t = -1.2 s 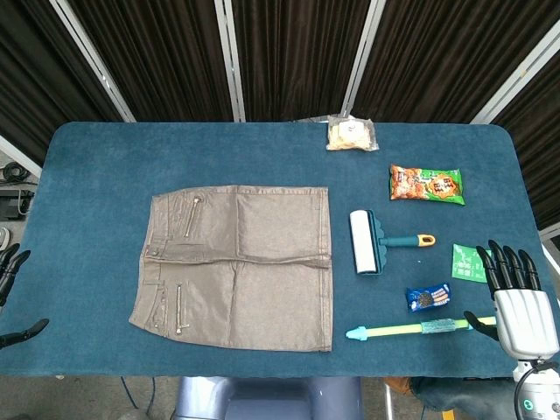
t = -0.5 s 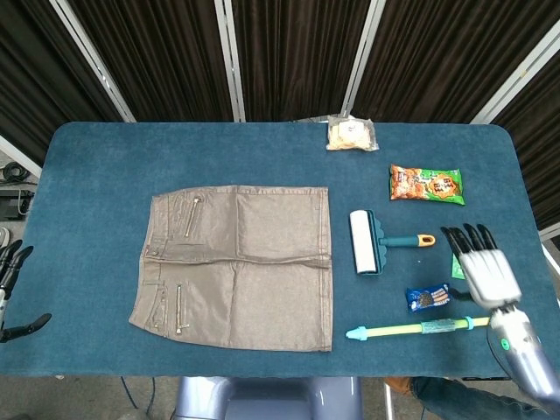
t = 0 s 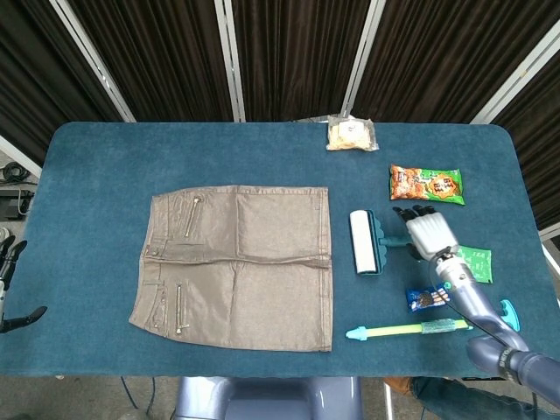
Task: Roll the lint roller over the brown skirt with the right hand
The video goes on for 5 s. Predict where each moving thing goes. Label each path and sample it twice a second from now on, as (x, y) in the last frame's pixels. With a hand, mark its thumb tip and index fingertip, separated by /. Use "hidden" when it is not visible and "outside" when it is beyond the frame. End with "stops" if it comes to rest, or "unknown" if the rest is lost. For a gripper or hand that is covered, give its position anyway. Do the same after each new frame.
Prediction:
teal lint roller with white roll: (386, 242) (386, 242) (386, 240) (381, 237) (347, 238) (283, 275) (266, 292) (291, 263) (294, 260) (273, 286) (276, 283)
right robot hand: (409, 246)/(394, 207) (395, 245)/(384, 217) (392, 243)/(385, 223) (387, 240)/(381, 226) (355, 237)/(349, 225) (287, 268)/(281, 261) (268, 285)/(262, 281) (292, 258)/(287, 253) (296, 255)/(290, 250) (277, 281)/(270, 276) (279, 278)/(272, 272)

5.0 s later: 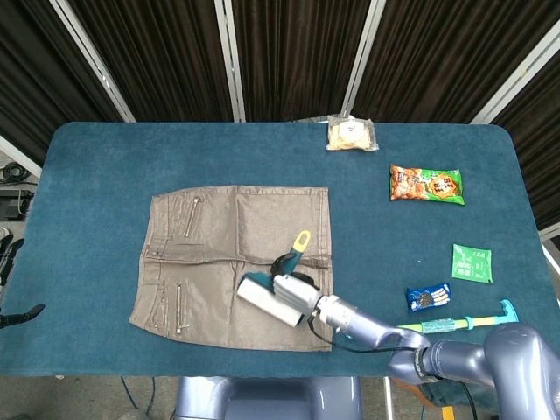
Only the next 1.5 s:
teal lint roller with white roll: (276, 283) (321, 245) (371, 225) (402, 219)
right robot hand: (279, 278)/(272, 272) (322, 240)/(317, 234) (369, 222)/(365, 215) (396, 219)/(394, 210)

